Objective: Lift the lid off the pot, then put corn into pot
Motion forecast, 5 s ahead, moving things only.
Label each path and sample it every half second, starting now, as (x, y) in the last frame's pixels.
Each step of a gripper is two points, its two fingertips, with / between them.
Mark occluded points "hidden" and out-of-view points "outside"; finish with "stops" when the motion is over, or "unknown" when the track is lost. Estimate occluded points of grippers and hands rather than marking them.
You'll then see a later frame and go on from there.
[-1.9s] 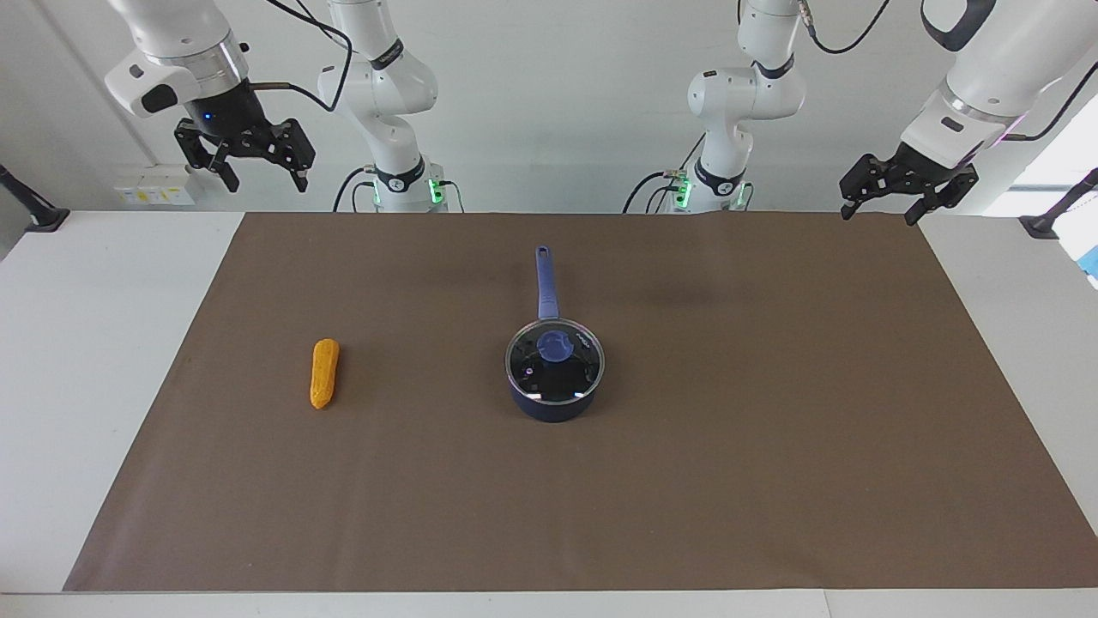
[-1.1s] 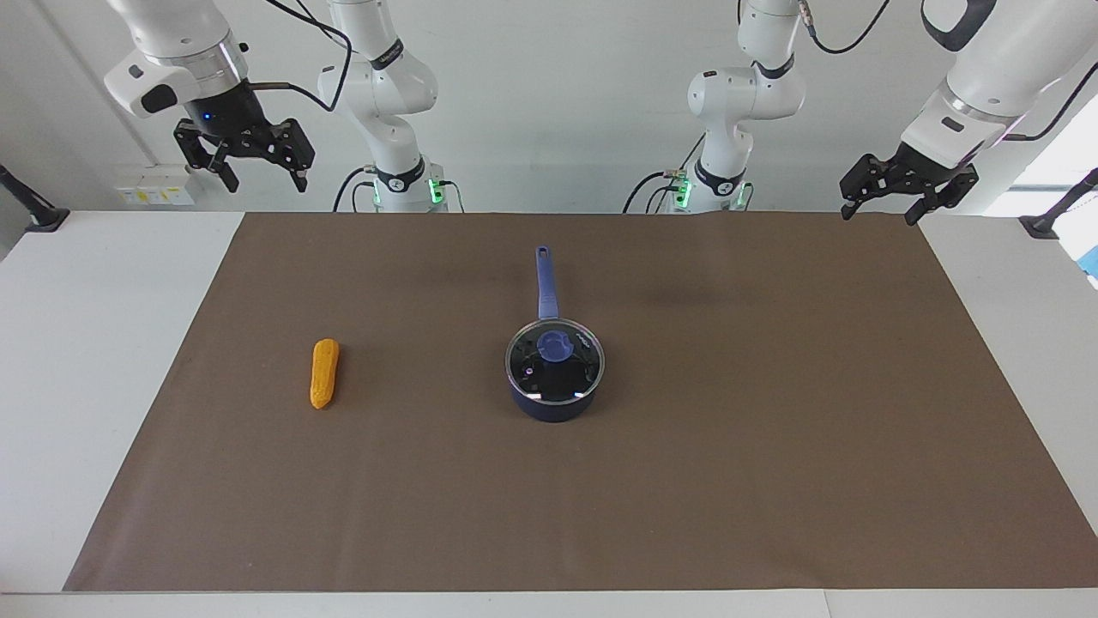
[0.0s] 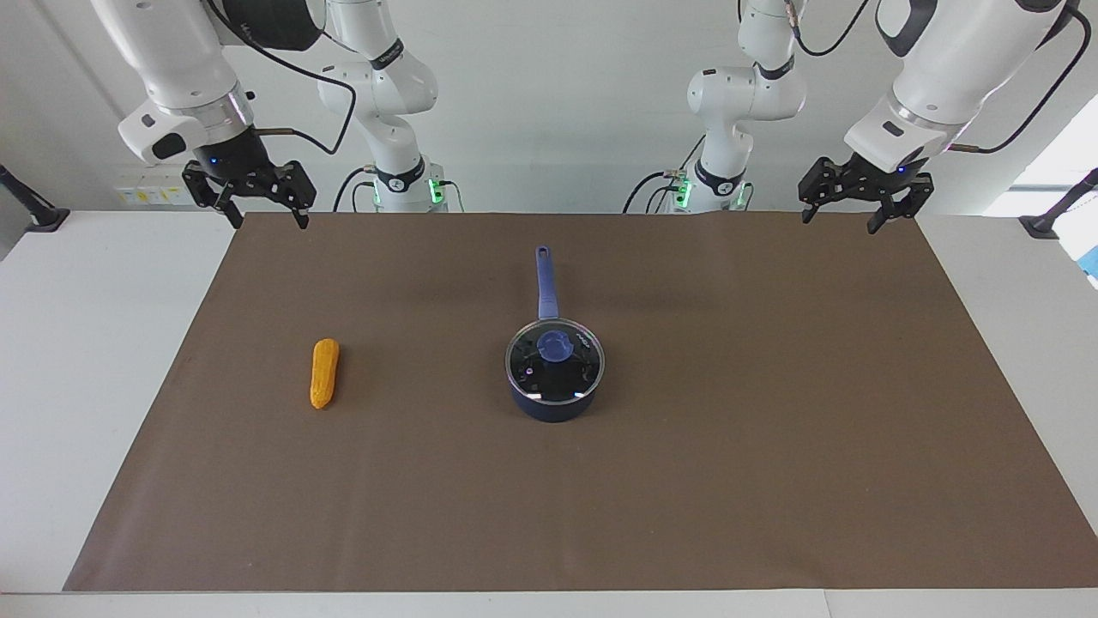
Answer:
robot's left gripper: (810, 219)/(872, 228) (748, 239)/(808, 251) (681, 260)/(739, 275) (614, 300)/(668, 311) (577, 325)/(630, 331) (557, 341)/(610, 346) (536, 358)/(587, 360) (532, 353)/(583, 355) (532, 351)/(580, 351) stops
robot's right gripper: (240, 224)/(302, 225) (271, 333)/(325, 334) (292, 364)/(342, 365) (299, 367)/(347, 366) (296, 373)/(344, 371) (298, 375)/(345, 373) (315, 378)/(334, 377) stops

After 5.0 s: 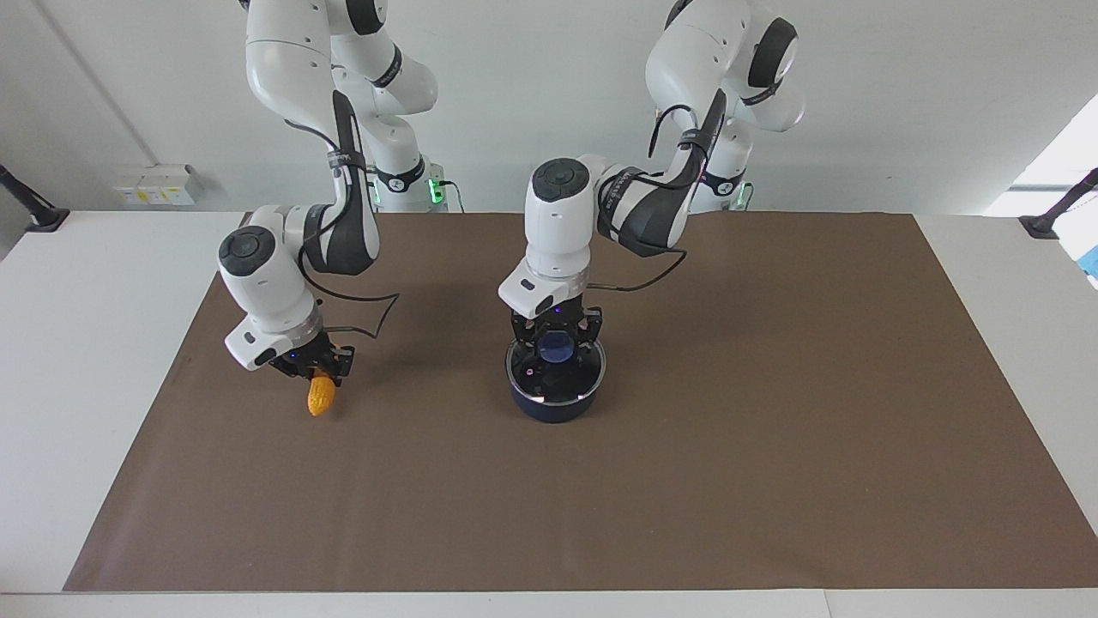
yellow corn cob: (323, 383) (323, 356) (361, 347) (435, 348) (512, 370) (546, 368) (551, 368) (558, 369) (558, 373) (553, 378) (542, 378)
glass lid with blue knob: (556, 359) (564, 347) (612, 342) (689, 350) (776, 355) (836, 349) (847, 340) (837, 340) (823, 349) (813, 354) (813, 354)
robot's left gripper: (539, 354)/(574, 354) (547, 337)/(584, 337) (594, 328)/(633, 328) (680, 336)/(720, 337) (764, 345)/(805, 346) (827, 339)/(868, 343) (838, 330)/(877, 336) (829, 332)/(865, 337) (813, 343)/(846, 347) (803, 343)/(850, 348) (822, 332)/(873, 335)
robot's right gripper: (317, 383)/(336, 383) (317, 354)/(339, 354) (356, 345)/(378, 346) (439, 347)/(461, 350) (507, 367)/(528, 370) (539, 364)/(559, 366) (541, 365)/(561, 367) (548, 366)/(567, 367) (547, 369)/(566, 371) (538, 366)/(580, 369) (517, 350)/(570, 353)

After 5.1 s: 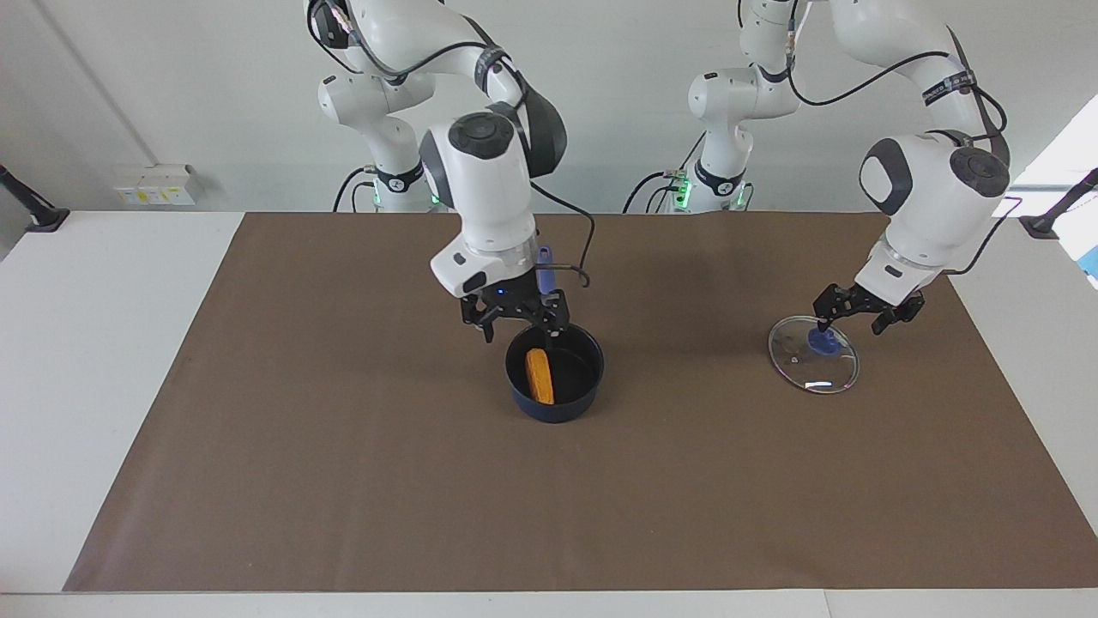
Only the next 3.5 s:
robot's left gripper: (825, 329)/(876, 331) (830, 303)/(885, 306) (852, 258)/(911, 262) (860, 230)/(920, 233) (858, 220)/(917, 223) (866, 207)/(926, 210) stops
robot's right gripper: (494, 340)/(549, 345) (382, 291)/(441, 296) (287, 223)/(348, 226) (252, 171)/(315, 171) stops

